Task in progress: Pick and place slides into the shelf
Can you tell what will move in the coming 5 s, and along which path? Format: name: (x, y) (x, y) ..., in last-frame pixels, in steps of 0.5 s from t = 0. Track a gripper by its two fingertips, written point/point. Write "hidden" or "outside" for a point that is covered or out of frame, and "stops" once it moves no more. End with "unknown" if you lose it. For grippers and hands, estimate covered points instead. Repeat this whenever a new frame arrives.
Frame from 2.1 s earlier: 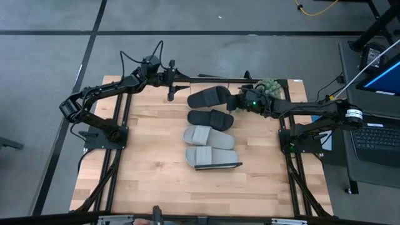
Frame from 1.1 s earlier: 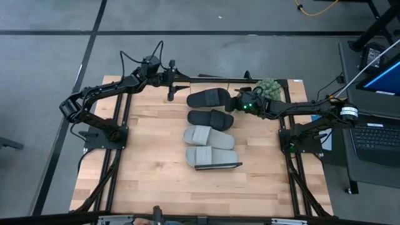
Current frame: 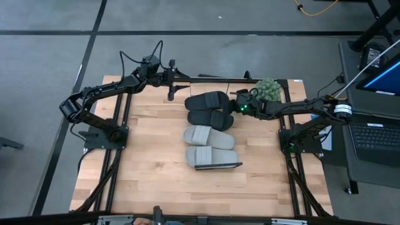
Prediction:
robot's left gripper: (190, 78)/(189, 86) (190, 78)/(190, 86) (190, 78)/(190, 86) (190, 78)/(190, 86) (190, 78)/(190, 86) (190, 78)/(190, 86) (190, 78)/(190, 86) (191, 79)/(190, 87) (194, 85)/(194, 93) (195, 88)/(195, 90) (178, 88)/(178, 88)
robot's right gripper: (226, 102)/(227, 102) (227, 103)/(228, 103) (227, 104)/(230, 104) (226, 103)/(229, 102) (224, 104)/(230, 102) (224, 103)/(231, 101) (228, 99)/(234, 97) (232, 92)/(232, 92) (235, 98)/(235, 98) (232, 112)/(232, 112) (232, 112)/(232, 112)

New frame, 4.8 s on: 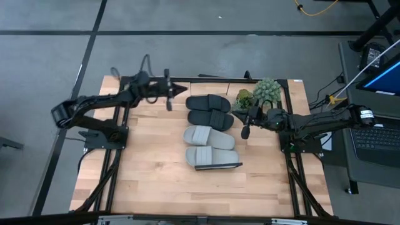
robot's left gripper: (190, 88)/(190, 88) (165, 93)/(165, 93) (160, 107)/(160, 107) (163, 111)/(163, 111) (163, 115)/(163, 115) (163, 114)/(163, 114) (162, 111)/(162, 111) stops
robot's right gripper: (232, 112)/(232, 112) (232, 112)/(232, 111) (232, 112)/(232, 111) (230, 115)/(230, 114) (231, 116)/(231, 116) (252, 114)/(252, 114) (252, 121)/(252, 120) (251, 125)/(251, 125) (250, 128)/(250, 127) (249, 130)/(249, 128) (253, 136)/(253, 134)

